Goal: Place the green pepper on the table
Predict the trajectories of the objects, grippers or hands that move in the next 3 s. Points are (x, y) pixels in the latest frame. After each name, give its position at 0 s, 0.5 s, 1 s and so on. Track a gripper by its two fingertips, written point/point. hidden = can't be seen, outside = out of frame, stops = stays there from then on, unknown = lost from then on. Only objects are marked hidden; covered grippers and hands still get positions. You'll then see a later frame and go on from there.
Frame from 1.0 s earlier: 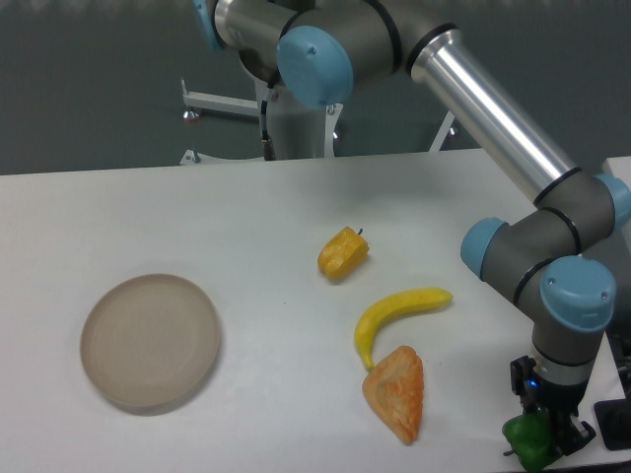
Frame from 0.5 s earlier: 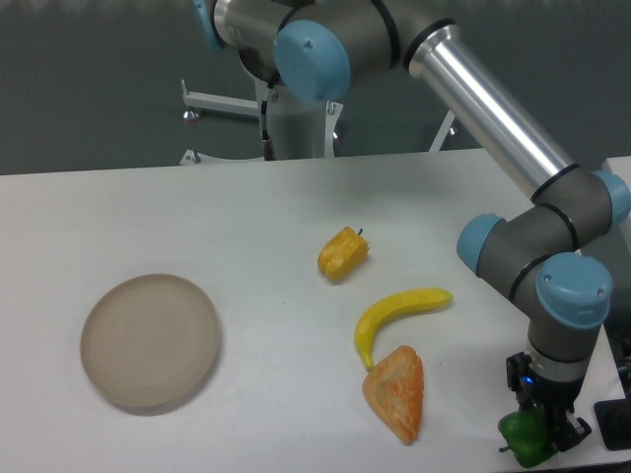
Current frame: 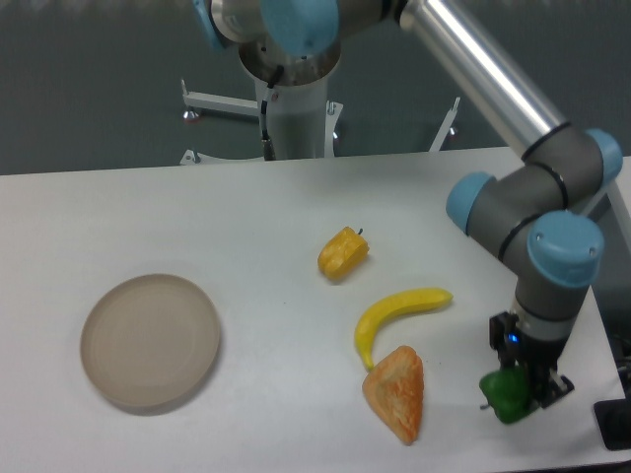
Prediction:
green pepper: (508, 395) (502, 329) (492, 277) (471, 252) (457, 248) stops
gripper: (525, 401)/(512, 386) (514, 333)/(502, 318) (513, 273)/(503, 260) (479, 252)/(468, 239) (466, 251)/(454, 240) (464, 252)/(451, 240) (479, 259)/(448, 230)

